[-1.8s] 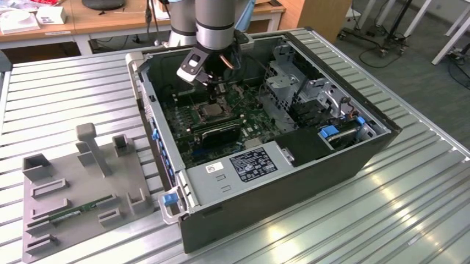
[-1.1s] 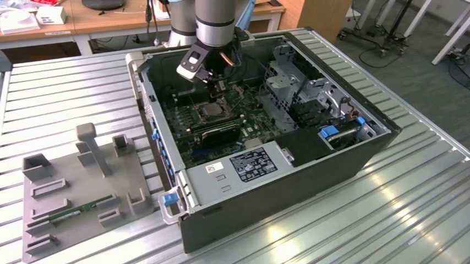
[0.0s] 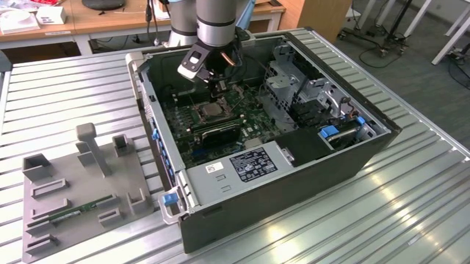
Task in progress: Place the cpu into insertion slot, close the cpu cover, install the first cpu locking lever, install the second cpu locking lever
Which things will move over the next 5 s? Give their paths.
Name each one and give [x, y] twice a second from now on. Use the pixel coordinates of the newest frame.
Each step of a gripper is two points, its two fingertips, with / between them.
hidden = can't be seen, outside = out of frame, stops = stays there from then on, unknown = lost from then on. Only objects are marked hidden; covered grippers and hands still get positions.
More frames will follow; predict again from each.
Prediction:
gripper: [214, 102]/[214, 102] [214, 102]/[214, 102] [214, 101]/[214, 101] [214, 99]/[214, 99] [214, 96]/[214, 96] [214, 93]/[214, 93] stops

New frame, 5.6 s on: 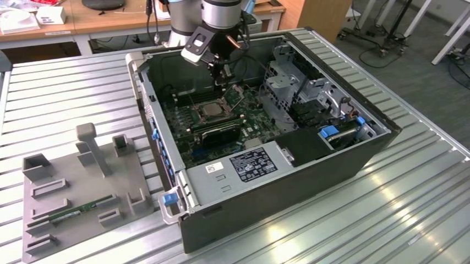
gripper: [217, 92]/[217, 92] [218, 92]/[218, 91] [221, 91]/[220, 91] [224, 90]/[224, 90] [227, 89]/[227, 89] [231, 88]/[231, 88] [235, 87]/[235, 87] [239, 86]/[239, 86] [243, 85]/[243, 85] stops

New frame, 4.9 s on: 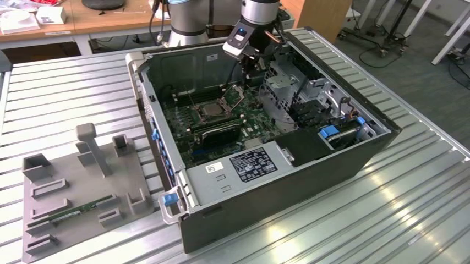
gripper: [246, 85]/[246, 84] [246, 85]/[246, 85] [246, 86]/[246, 86] [246, 88]/[246, 88] [246, 89]/[246, 89] [246, 91]/[245, 91] [245, 92]/[245, 92] [245, 92]/[245, 92] [245, 92]/[245, 92] [241, 93]/[241, 93] [237, 95]/[237, 94]

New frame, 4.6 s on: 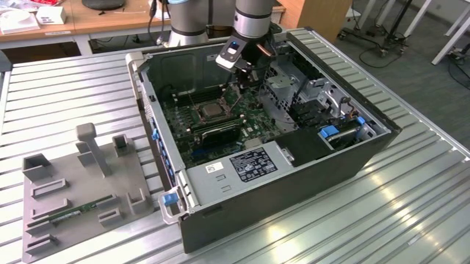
metal CPU socket cover: [231, 96] [228, 96] [225, 96] [212, 107] stops
gripper: [241, 94]/[241, 93] [236, 95]/[236, 95] [231, 96]/[231, 96] [227, 97]/[227, 97] [223, 98]/[223, 98] [219, 99]/[219, 99] [216, 100]/[216, 100] stops

